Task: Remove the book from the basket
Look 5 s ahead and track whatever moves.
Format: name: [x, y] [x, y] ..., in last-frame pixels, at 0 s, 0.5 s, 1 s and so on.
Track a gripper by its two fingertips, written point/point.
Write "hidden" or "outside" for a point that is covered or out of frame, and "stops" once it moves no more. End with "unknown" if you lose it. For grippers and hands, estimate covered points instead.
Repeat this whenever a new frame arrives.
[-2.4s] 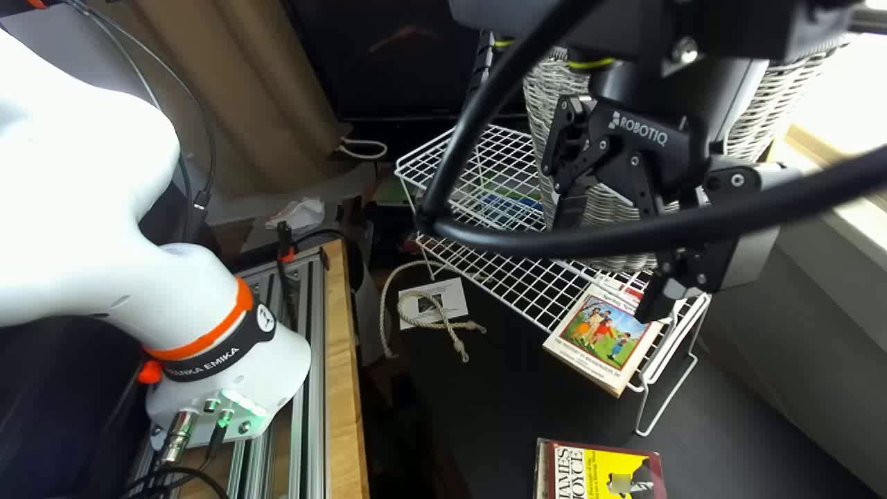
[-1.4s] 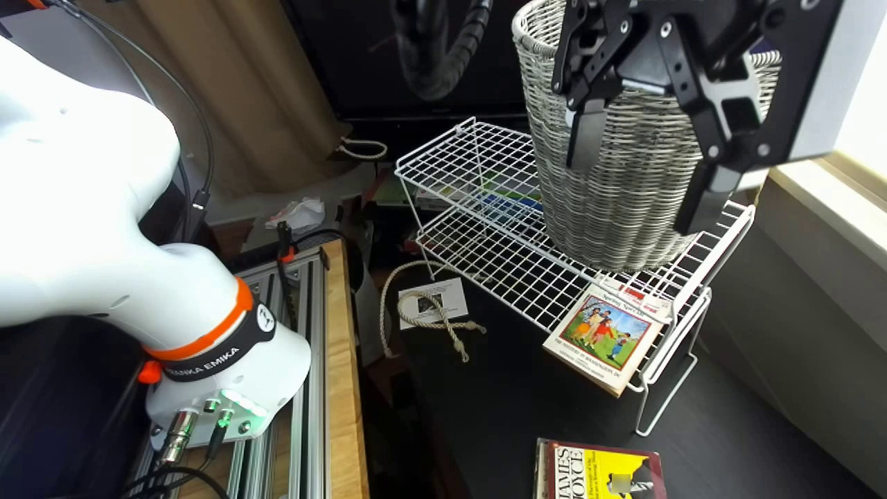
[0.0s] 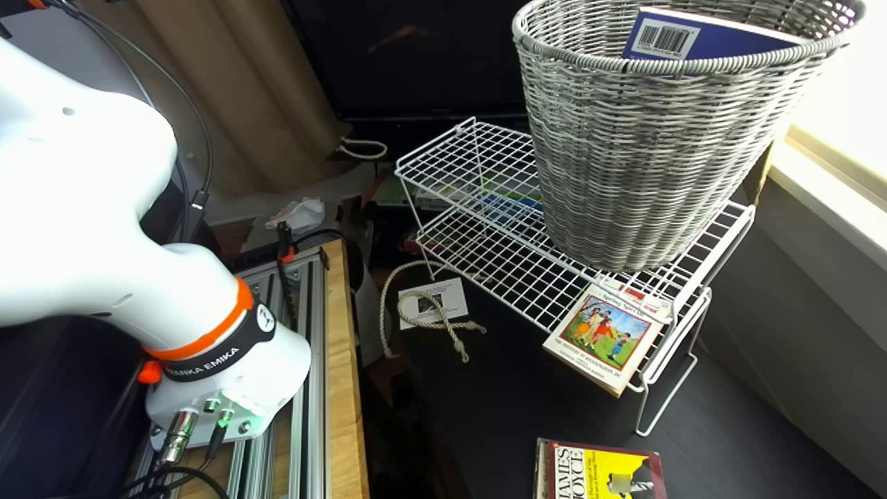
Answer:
blue paperback book: [679, 122] [679, 122] [679, 122] [679, 123] [679, 124] [682, 101] [686, 60] [696, 12] hidden hidden [689, 0]
gripper: outside outside [712, 36]/outside [696, 53]/[677, 8] [661, 106]/[653, 64] [669, 89]/[666, 72] [677, 46]/[676, 41] outside outside outside outside

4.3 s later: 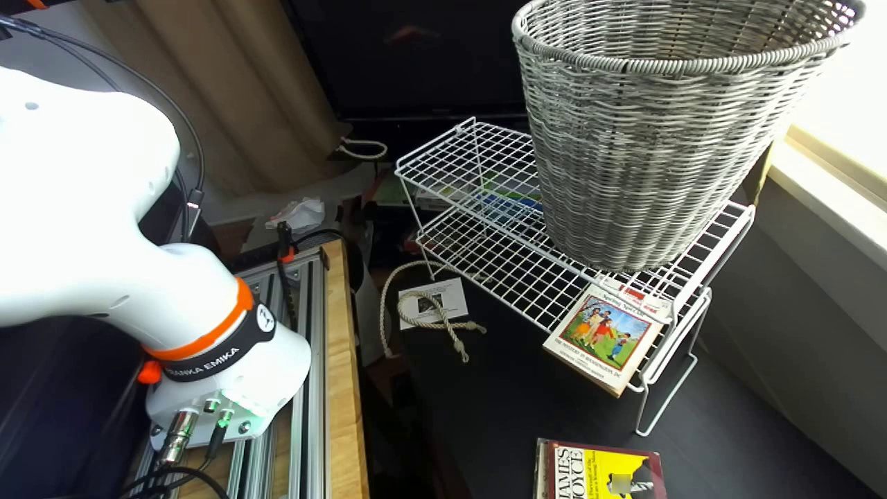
blue paperback book: hidden hidden [676, 7] [559, 4] [460, 0] [448, 13] [466, 32] [482, 50] [479, 67] [476, 85] [482, 90]
gripper: outside outside outside outside outside outside outside outside [449, 21]/[450, 18] [461, 61]/[461, 58] [478, 73]/[477, 69]

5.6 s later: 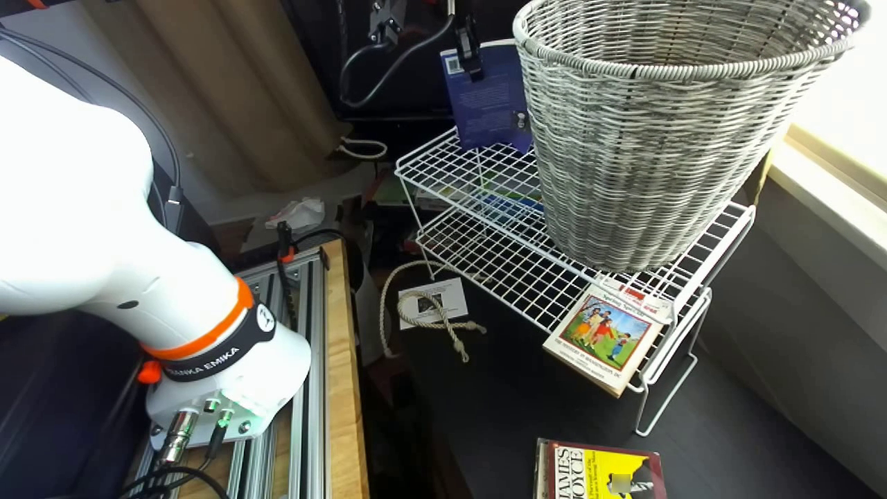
blue paperback book: [491, 94] [486, 98] [482, 101] [479, 109] [478, 115] [475, 116] [473, 110] [472, 103] [472, 109] [473, 121] [475, 134]
gripper: [479, 78]/[478, 74] [463, 70]/[462, 66] [463, 83]/[461, 79] [467, 100]/[465, 96] [465, 110]/[464, 106] [462, 106]/[461, 101] [459, 89]/[457, 85] [457, 81]/[455, 77] [454, 98]/[452, 94] [459, 116]/[457, 112] [453, 144]/[444, 124]

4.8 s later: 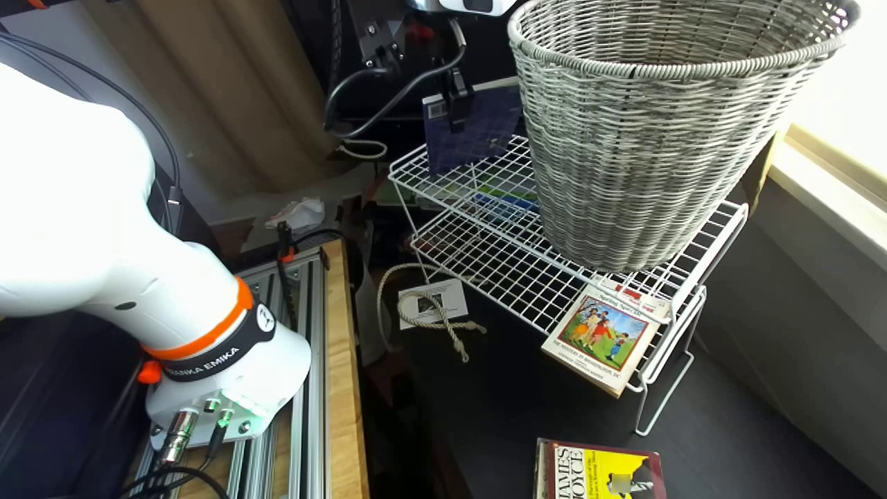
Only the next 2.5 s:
blue paperback book: [474, 128] [475, 146] [477, 187] stops
gripper: [457, 131]/[451, 118] [447, 150]/[434, 119] [443, 153]/[430, 120] [447, 152]/[433, 120] [435, 133]/[425, 100] [417, 75]/[421, 50]

